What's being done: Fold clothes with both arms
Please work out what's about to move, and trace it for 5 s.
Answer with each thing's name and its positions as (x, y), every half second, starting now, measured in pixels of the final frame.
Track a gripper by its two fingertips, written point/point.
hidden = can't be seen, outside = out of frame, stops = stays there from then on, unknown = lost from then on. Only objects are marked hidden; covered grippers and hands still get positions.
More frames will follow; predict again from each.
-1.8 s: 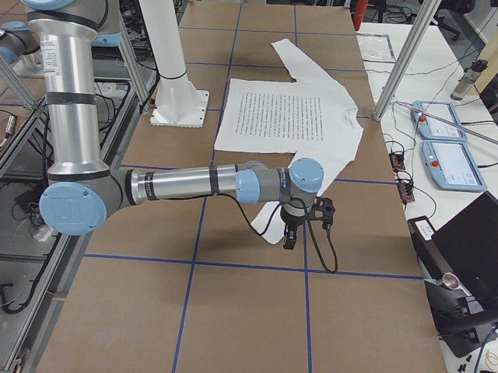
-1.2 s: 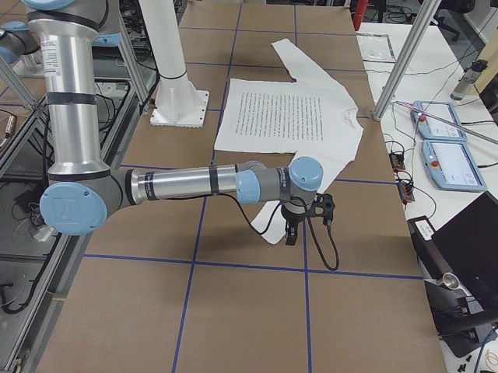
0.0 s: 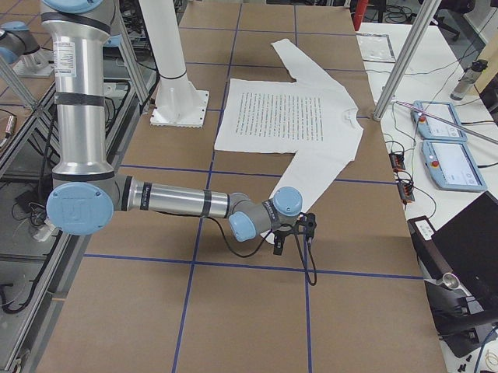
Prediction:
white long-sleeved shirt: (296, 126) (296, 126) (296, 126) (296, 126) (296, 126) (296, 126) (296, 125) (295, 122) (294, 116) (293, 112) (293, 112)
robot's right gripper: (280, 227)/(277, 249) (279, 228)/(276, 249) (279, 231)/(276, 251) (277, 231)/(274, 249) (275, 238)/(274, 242) (276, 233)/(276, 234) (281, 209)/(281, 210) (305, 158)/(305, 159) (316, 98)/(316, 99) (307, 67)/(307, 67) (299, 63)/(299, 63)

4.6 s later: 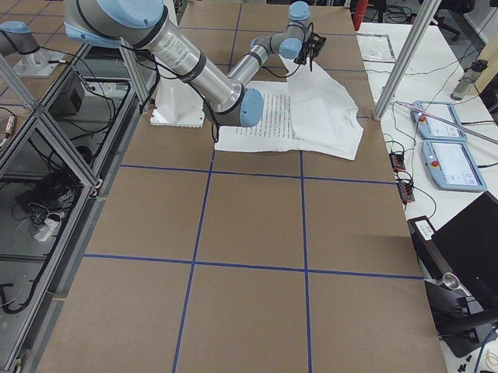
robot's left gripper: outside outside outside (288, 2)/(285, 8) (284, 24)/(282, 29) (290, 32)/(288, 37) (289, 36)/(288, 41) (288, 38)/(287, 42) stops
robot's right gripper: (305, 65)/(305, 65) (298, 63)/(298, 63) (300, 62)/(297, 67) (306, 63)/(299, 76) (314, 92)/(302, 107) (315, 111)/(302, 128) stops

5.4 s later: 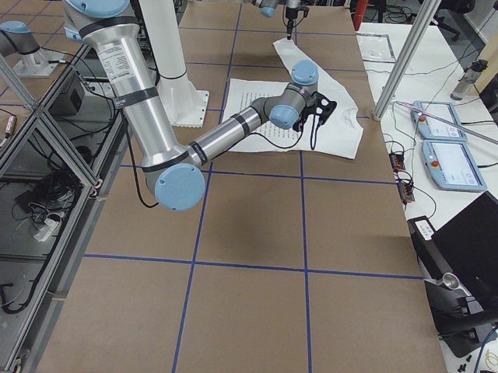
robot's left gripper: (289, 41)/(289, 41) (296, 46)/(296, 46) (297, 70)/(297, 70) (299, 98)/(299, 98) (295, 121)/(295, 121) (298, 126)/(298, 127) (298, 123)/(299, 125) (297, 103)/(299, 104) (291, 80)/(292, 81) (288, 74)/(288, 75) (288, 75)/(288, 75)
robot's right gripper: (313, 113)/(301, 130) (313, 127)/(301, 145) (309, 152)/(300, 172) (306, 163)/(296, 183) (305, 162)/(295, 182) (304, 161)/(295, 181) (303, 154)/(292, 173) (286, 139)/(274, 157) (260, 125)/(246, 139) (239, 131)/(224, 142) (230, 138)/(215, 148)

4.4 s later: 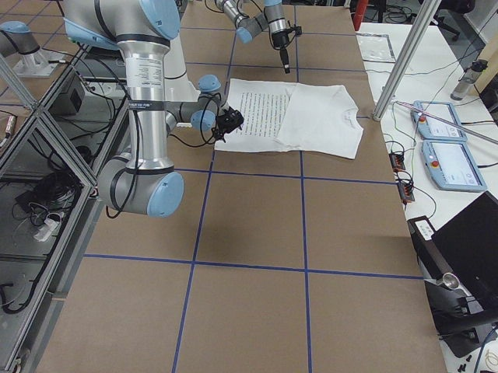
robot's left gripper: (288, 75)/(288, 75) (288, 75)/(288, 75) (287, 75)/(287, 75) (287, 75)/(287, 75) (282, 75)/(284, 75) (257, 77)/(260, 79) (241, 79)/(245, 83) (233, 76)/(237, 81) (231, 78)/(234, 83) (232, 81)/(232, 81) (229, 77)/(229, 77)
robot's right gripper: (241, 130)/(226, 142) (231, 137)/(216, 147) (226, 142)/(213, 151) (221, 145)/(216, 148) (217, 145)/(217, 145) (219, 143)/(219, 143) stops

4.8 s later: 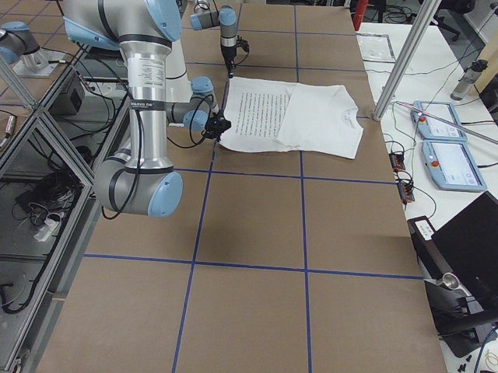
white long-sleeved shirt: (289, 118) (292, 118) (295, 118) (299, 117) (305, 117) (309, 117) (311, 117) stops
robot's left gripper: (231, 79)/(231, 79) (221, 72)/(221, 72) (229, 61)/(229, 61) (273, 63)/(273, 63) (303, 71)/(303, 71) (318, 75)/(318, 75) (323, 76)/(323, 76) (324, 76)/(324, 76) (323, 73)/(326, 76) stops
robot's right gripper: (219, 141)/(219, 141) (211, 138)/(210, 138) (230, 129)/(230, 130) (278, 127)/(278, 127) (315, 134)/(315, 135) (333, 139)/(333, 139) (340, 143)/(340, 143) (341, 143)/(340, 143) (346, 135)/(337, 142) (313, 138)/(302, 146) (297, 142)/(284, 152)

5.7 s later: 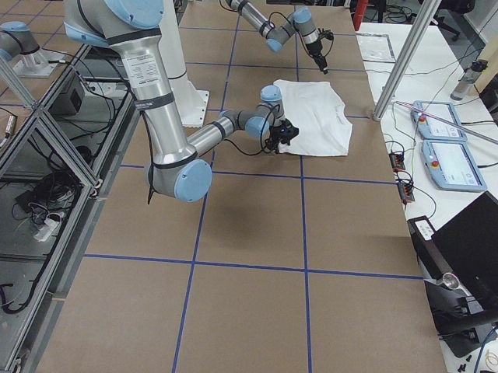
white long-sleeved shirt: (312, 119) (312, 119) (307, 120) (288, 125) (269, 131) (261, 133) (261, 133) (261, 133) (261, 133) (268, 125) (274, 120)
robot's left gripper: (323, 72)/(326, 75) (322, 72)/(325, 75) (322, 71)/(325, 73) (309, 70)/(312, 71) (279, 78)/(284, 79) (259, 89)/(264, 91) (255, 92)/(260, 95) (259, 92)/(264, 95) (264, 92)/(266, 93) (281, 83)/(281, 83) (319, 75)/(319, 75)
robot's right gripper: (289, 145)/(276, 153) (284, 148)/(282, 149) (272, 139)/(271, 140) (227, 124)/(227, 124) (211, 126)/(204, 130) (248, 114)/(234, 125) (272, 110)/(259, 123) stops

